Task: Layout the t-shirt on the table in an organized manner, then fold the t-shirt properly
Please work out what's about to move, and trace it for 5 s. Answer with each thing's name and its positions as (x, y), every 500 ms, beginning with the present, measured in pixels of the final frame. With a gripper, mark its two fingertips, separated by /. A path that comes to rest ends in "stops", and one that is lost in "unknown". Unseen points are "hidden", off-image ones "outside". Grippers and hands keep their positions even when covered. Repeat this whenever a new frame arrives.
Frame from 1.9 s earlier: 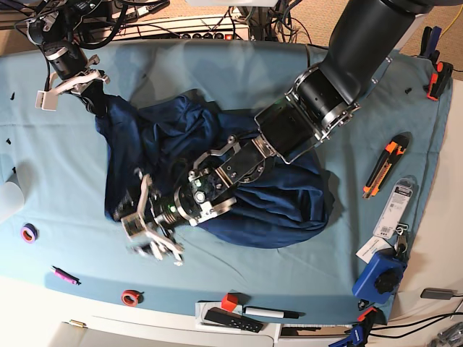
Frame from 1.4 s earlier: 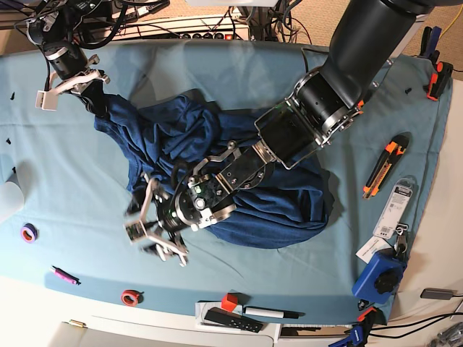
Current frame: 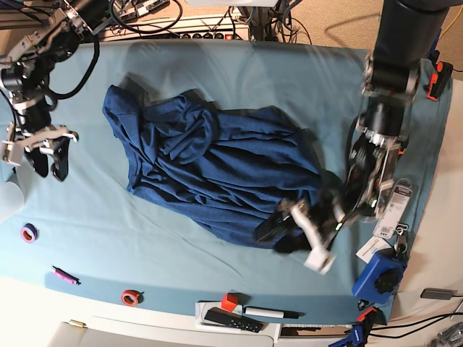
dark blue t-shirt: (220, 172) (220, 172) (220, 172) (216, 174) (193, 178) (177, 177) stops
robot's left gripper: (272, 260)/(253, 249) (313, 237)/(295, 232) (316, 239)/(299, 234) (316, 238)/(298, 234) (316, 233)/(298, 228) (314, 230)/(297, 225) (314, 228)/(296, 223) (300, 216)/(283, 209) (307, 206)/(290, 199) (297, 189)/(283, 182) (291, 185)/(279, 174)
robot's right gripper: (70, 172)/(54, 170) (134, 171)/(116, 170) (153, 171)/(138, 168) (149, 176)/(147, 175) (100, 212)/(98, 212) (52, 208)/(50, 207) (50, 204)/(33, 199) (47, 205)/(31, 199) (74, 194)/(55, 198) (95, 139)/(78, 146) (109, 105)/(92, 111)

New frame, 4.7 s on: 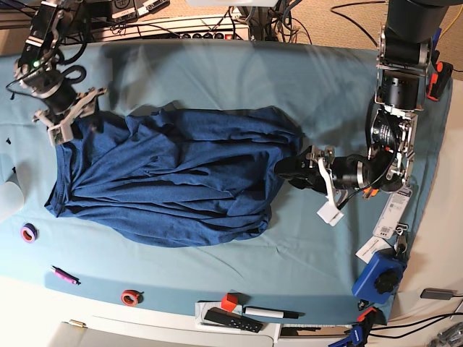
robot's left gripper: (292, 186)/(279, 178) (291, 180)/(278, 169) (289, 177)/(276, 167) (305, 199)/(304, 198) (327, 207)/(312, 197) (299, 218)/(288, 207) (199, 143)/(190, 122) (188, 136)/(182, 114) (186, 134)/(183, 126) (186, 133)/(186, 132) (220, 174)/(219, 174)
robot's right gripper: (102, 128)/(84, 134) (109, 95)/(92, 101) (100, 97)/(83, 101) (100, 97)/(83, 101) (100, 99)/(82, 103) (97, 101)/(79, 104) (97, 101)/(79, 105) (97, 101)/(79, 105) (97, 101)/(79, 105) (97, 101)/(79, 105) (96, 110)/(78, 113)

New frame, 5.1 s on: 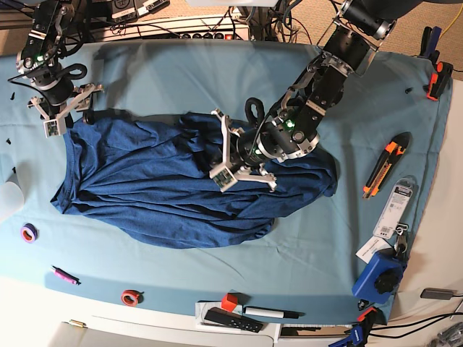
dark blue t-shirt: (184, 179) (184, 179) (184, 179) (184, 179) (184, 179) (184, 176) (183, 167) stops
robot's left gripper: (217, 172)/(216, 172) (225, 177)/(212, 161) (203, 177)/(189, 161) (197, 169)/(196, 169) (159, 155)/(159, 154) (154, 125)/(153, 124) (155, 84)/(155, 79) (182, 129)/(180, 121) (249, 118)/(244, 98) (249, 122)/(243, 102) (238, 116)/(235, 101)
robot's right gripper: (95, 115)/(77, 118) (93, 120)/(75, 123) (106, 116)/(88, 118) (106, 116)/(88, 118) (106, 116)/(88, 118) (106, 116)/(88, 118) (106, 117)/(88, 118) (106, 116)/(88, 118) (106, 117)/(88, 118) (105, 123)/(87, 125) (105, 124)/(87, 125)

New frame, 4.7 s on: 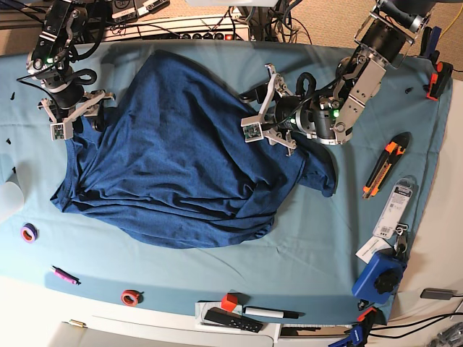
dark blue t-shirt: (184, 160) (183, 165) (182, 170) (182, 175) (180, 181) (182, 184) stops
robot's left gripper: (248, 123)/(242, 103) (230, 110)/(229, 108) (240, 164)/(239, 162) (249, 238)/(249, 236) (249, 284)/(248, 282) (259, 308)/(258, 307) (291, 247)/(274, 225) (264, 166)/(252, 145) (229, 161)/(218, 139) (234, 163)/(223, 141) (234, 163)/(223, 141)
robot's right gripper: (105, 124)/(87, 125) (105, 124)/(87, 125) (105, 123)/(87, 125) (105, 123)/(87, 125) (108, 122)/(90, 124) (108, 122)/(91, 123) (108, 122)/(91, 123) (97, 111)/(79, 115) (89, 108)/(70, 112) (137, 122)/(123, 115) (98, 126)/(90, 114)

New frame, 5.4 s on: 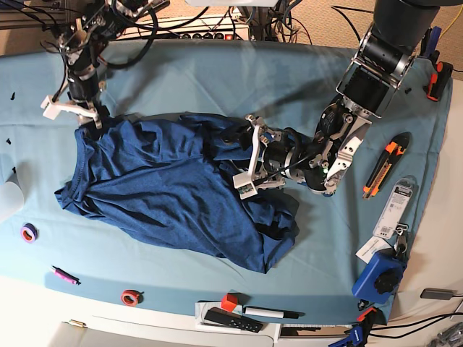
dark blue t-shirt: (184, 186) (184, 185) (180, 182) (180, 182) (180, 182) (178, 176) (179, 173) (179, 171) (180, 166) (180, 163) (178, 158)
robot's left gripper: (234, 163)/(223, 141) (255, 196)/(240, 179) (336, 213)/(319, 200) (343, 204)/(324, 192) (327, 187)/(327, 187) (345, 167)/(345, 167) (374, 179)/(374, 179) (398, 155)/(398, 155) (406, 116)/(406, 116) (387, 103)/(386, 103) (415, 117)/(415, 117)
robot's right gripper: (105, 135)/(99, 123) (99, 133)/(99, 133) (78, 131)/(77, 130) (78, 131)/(78, 130) (78, 129)/(78, 129) (63, 130)/(62, 129) (61, 129)/(60, 129) (74, 116)/(74, 116) (83, 107)/(82, 107) (81, 95)/(81, 95) (60, 101)/(59, 101)

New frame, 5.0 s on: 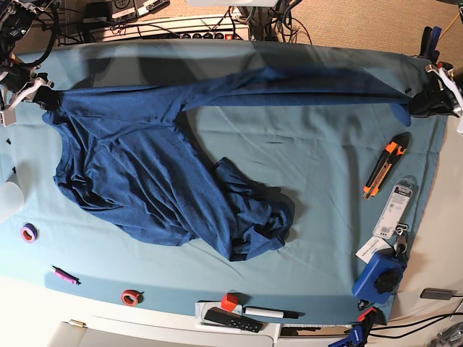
dark blue t-shirt: (178, 158) (175, 157) (171, 153) (170, 151) stops
robot's left gripper: (415, 117)/(415, 117) (400, 111)/(400, 111) (401, 105)/(400, 105) (403, 101)/(403, 101) (407, 105)/(400, 102) (408, 108)/(398, 103) (408, 115)/(399, 110) (383, 175)/(373, 168) (300, 229)/(289, 220) (261, 252)/(246, 235) (260, 241)/(246, 225)
robot's right gripper: (60, 101)/(59, 101) (54, 98)/(54, 98) (49, 91)/(48, 91) (52, 86)/(51, 86) (55, 88)/(46, 87) (52, 95)/(44, 94) (37, 93)/(28, 90) (39, 134)/(31, 131) (71, 129)/(63, 127) (86, 128)/(79, 126) (89, 129)/(82, 127)

